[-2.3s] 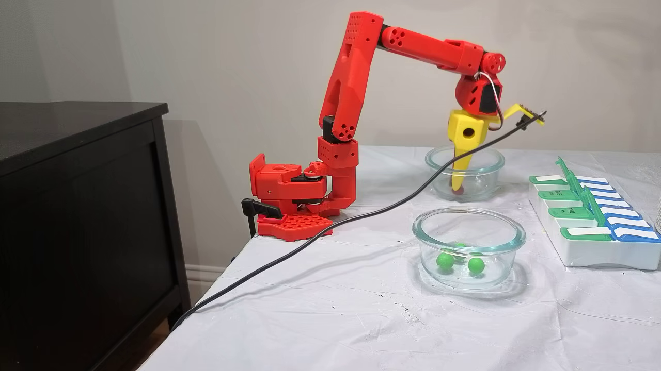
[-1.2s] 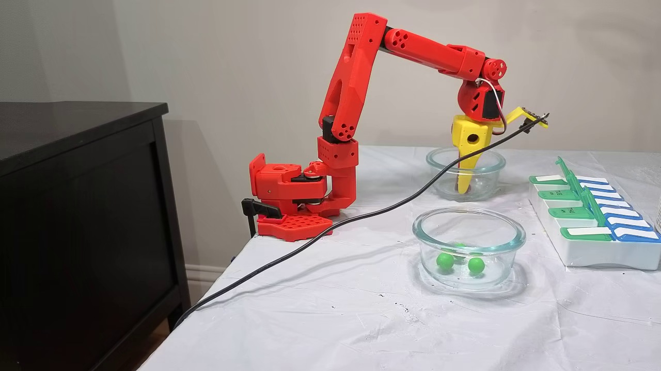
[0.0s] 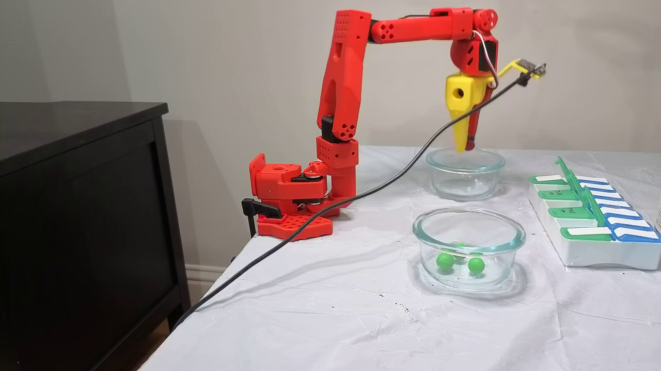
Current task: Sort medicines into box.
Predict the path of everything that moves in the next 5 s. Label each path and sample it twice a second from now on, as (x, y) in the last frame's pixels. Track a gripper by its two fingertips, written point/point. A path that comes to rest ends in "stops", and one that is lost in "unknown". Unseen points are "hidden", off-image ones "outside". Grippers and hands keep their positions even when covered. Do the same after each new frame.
dark red ball: (469, 145) (505, 138) (525, 155) (535, 181) (542, 206) (557, 212) (575, 205) hidden hidden hidden hidden
yellow and red gripper: (461, 154)/(471, 145) (496, 144)/(507, 137) (515, 163)/(529, 155) (525, 188)/(541, 181) (531, 211)/(548, 206) (546, 218)/(563, 211) (565, 213)/(581, 203) (565, 218)/(584, 211) (549, 208)/(564, 203) (503, 180)/(514, 176) (426, 187)/(442, 182)

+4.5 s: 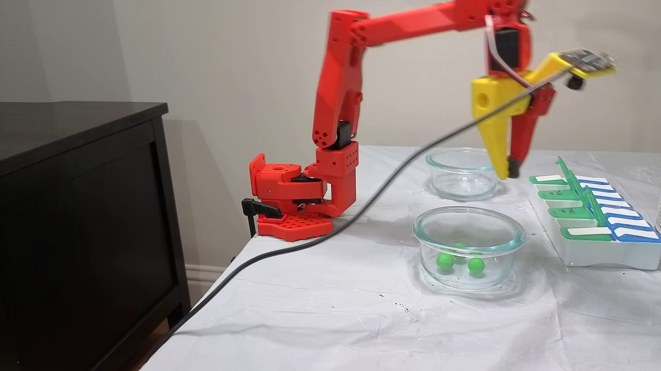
yellow and red gripper: (503, 180)/(514, 176) (426, 187)/(442, 182) (429, 203)/(463, 202) (435, 219)/(469, 218) (441, 235)/(475, 234) (446, 249)/(479, 247) (448, 249)/(480, 247) (450, 250)/(481, 247) (448, 250)/(478, 248) (446, 251)/(476, 248) (446, 252)/(471, 248)

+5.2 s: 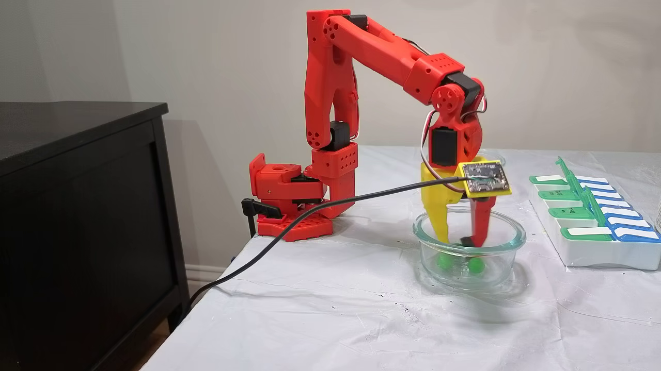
green ball: (460, 250) (455, 249) (487, 175) (513, 122) (516, 158) (528, 166) (539, 168) (549, 170) hidden hidden hidden
yellow and red gripper: (447, 253)/(468, 248) (447, 251)/(465, 247) (482, 182)/(497, 173) (509, 133)/(524, 121) (511, 167)/(526, 158) (523, 175)/(537, 166) (534, 177)/(548, 167) (544, 178)/(559, 169) (546, 178)/(563, 167) (537, 178)/(556, 167) (502, 162)/(511, 157)

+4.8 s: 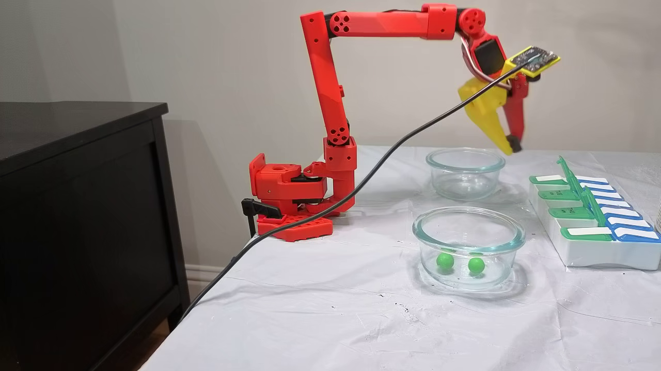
yellow and red gripper: (509, 156)/(517, 150) (492, 172)/(502, 168) (478, 190)/(488, 187) (463, 209)/(475, 205) (452, 216)/(468, 213) (443, 227)/(460, 223) (439, 237)/(459, 231) (438, 246)/(459, 238) (436, 252)/(457, 242) (434, 257)/(454, 246) (434, 259)/(455, 246)

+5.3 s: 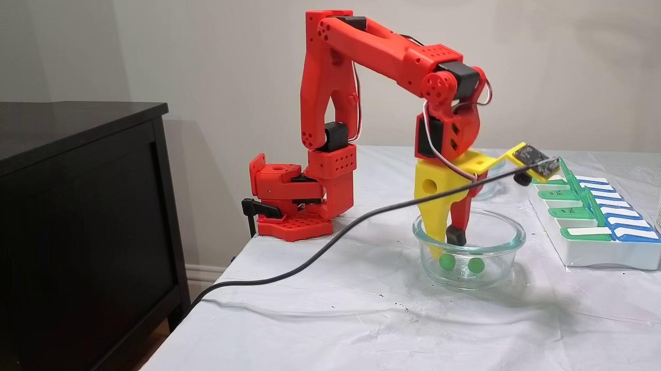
green ball: (447, 262) (447, 262) (447, 262) (447, 262) (447, 262) (447, 262) (452, 263) (474, 272) (479, 273) (477, 274) (486, 272)
green ball: (476, 265) (476, 265) (476, 265) (476, 265) (476, 265) (476, 265) (479, 265) (493, 265) stops
yellow and red gripper: (436, 259)/(456, 245) (440, 255)/(458, 242) (441, 257)/(458, 244) (436, 258)/(452, 244) (438, 263)/(454, 249) (442, 267)/(458, 251) (440, 269)/(454, 256) (440, 271)/(449, 265) (434, 265)/(443, 260) (440, 256)/(452, 246) (470, 264)/(485, 248)

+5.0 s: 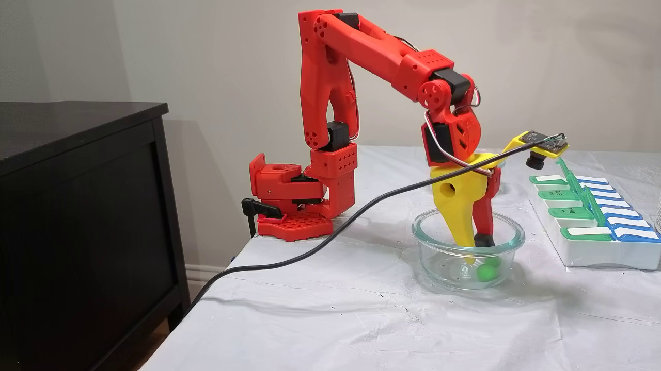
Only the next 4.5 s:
green ball: (486, 272) (492, 271) (494, 270) (493, 271) (483, 273) (478, 274) (475, 274) (472, 273) (483, 273) (483, 273)
green ball: (493, 263) (495, 264) (496, 264) (496, 265) (496, 267) (497, 269) (498, 268) (498, 266) (498, 204) (525, 173)
yellow and red gripper: (470, 264)/(485, 248) (479, 270)/(493, 254) (483, 270)/(496, 255) (484, 266)/(497, 252) (484, 267)/(498, 255) (486, 271)/(500, 259) (491, 272)/(503, 261) (494, 272)/(504, 262) (494, 211)/(504, 201) (520, 181)/(532, 170)

